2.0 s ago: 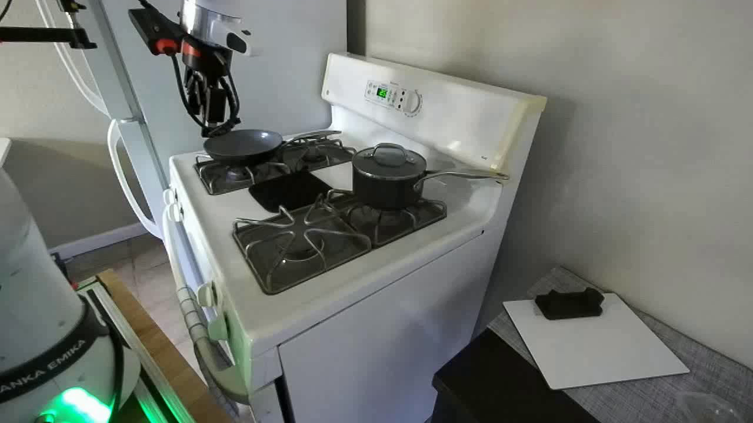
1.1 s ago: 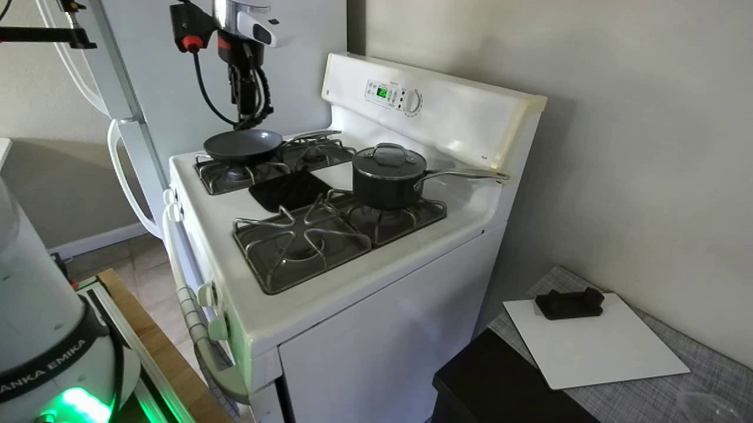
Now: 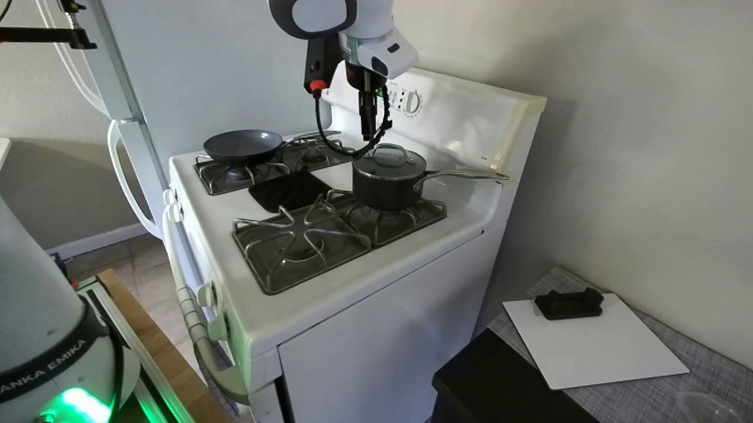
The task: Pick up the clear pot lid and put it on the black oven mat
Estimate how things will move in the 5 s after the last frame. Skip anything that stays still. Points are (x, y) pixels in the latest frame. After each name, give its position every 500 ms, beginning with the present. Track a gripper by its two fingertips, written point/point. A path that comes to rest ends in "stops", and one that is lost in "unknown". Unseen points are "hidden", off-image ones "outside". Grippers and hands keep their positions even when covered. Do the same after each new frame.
gripper: (369, 139)/(367, 111) (373, 143)/(371, 114) (382, 152)/(379, 124) (388, 157)/(384, 130) (391, 159)/(387, 138) (392, 156)/(390, 144) (391, 152)/(391, 149) (391, 152)/(391, 149) (392, 150)/(391, 148) (392, 147)/(392, 145) (390, 145)/(389, 142)

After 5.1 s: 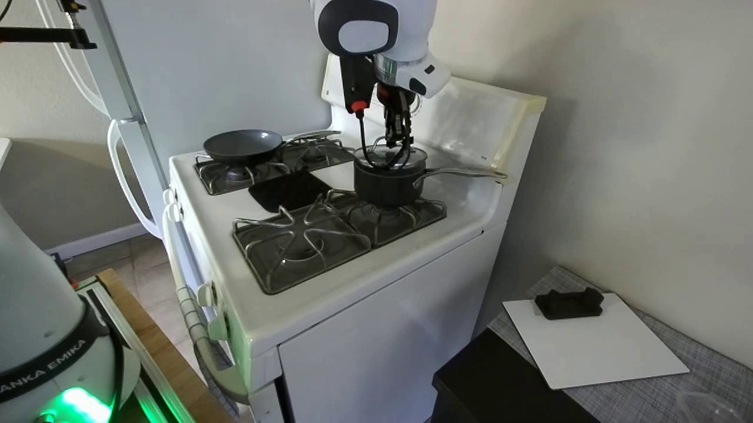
clear glass pot lid: (389, 155) (389, 157) (389, 159) (389, 159) (389, 158) (388, 153) (379, 142) (358, 128) (322, 137) (295, 151) (285, 162)
gripper: (390, 145)/(390, 142) (392, 148)/(391, 144) (393, 156)/(391, 132) (391, 152)/(391, 141) (392, 150)/(392, 150) (391, 147)/(391, 147) (385, 132)/(385, 132) (362, 117)/(362, 117) (321, 126)/(321, 126) (293, 139)/(293, 139) (285, 153)/(285, 153)

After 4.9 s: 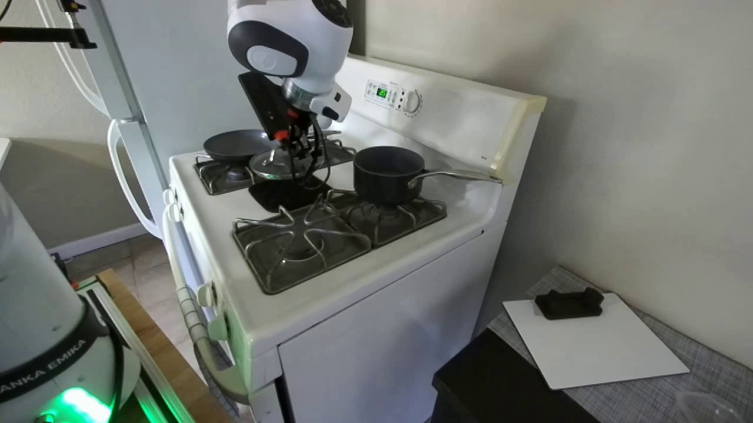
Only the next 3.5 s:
clear glass pot lid: (285, 161) (288, 169) (291, 174) (293, 179) stops
gripper: (286, 151)/(286, 151) (289, 160)/(289, 160) (291, 165)/(291, 165) (291, 170)/(291, 170) (292, 173)/(292, 173) (295, 177)/(291, 172) (307, 170)/(289, 151) (310, 138)/(284, 117)

